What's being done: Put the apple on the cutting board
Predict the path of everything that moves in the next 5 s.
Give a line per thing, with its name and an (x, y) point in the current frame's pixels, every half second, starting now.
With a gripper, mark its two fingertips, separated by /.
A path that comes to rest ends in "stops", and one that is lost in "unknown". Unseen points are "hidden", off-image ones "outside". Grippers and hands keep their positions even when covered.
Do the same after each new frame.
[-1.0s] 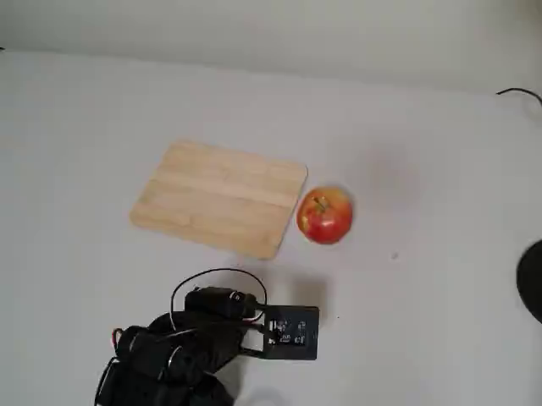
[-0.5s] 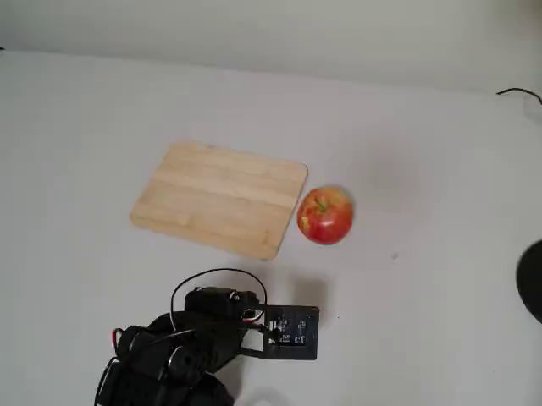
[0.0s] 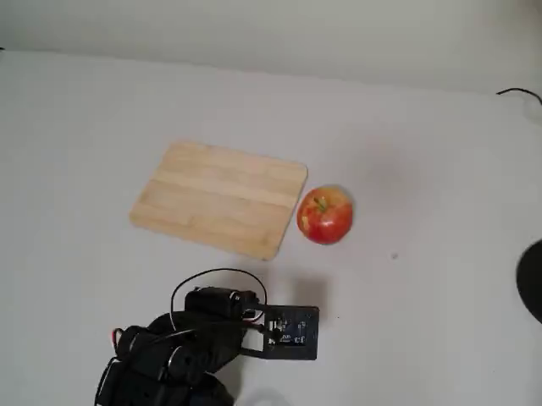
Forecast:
red apple: (324, 215) (324, 215) (324, 215) (325, 215) (327, 214) (318, 202) (260, 176) (231, 178) (201, 181) (196, 180) (196, 179)
black robot gripper: (230, 299)/(229, 306) (250, 243)/(241, 270) (265, 151)/(255, 207) (301, 161)/(286, 214) (335, 189)/(315, 234) (323, 179)/(307, 223) (258, 154)/(251, 199) (227, 156)/(224, 202) (195, 159)/(198, 204) (188, 138)/(194, 198) (169, 71)/(179, 159)

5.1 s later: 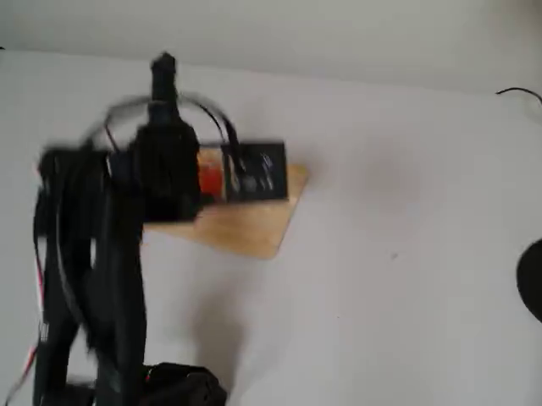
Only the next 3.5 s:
black robot gripper: (164, 56)/(174, 150) (199, 189)/(202, 236) (226, 296)/(225, 305) (227, 299)/(226, 306) stops

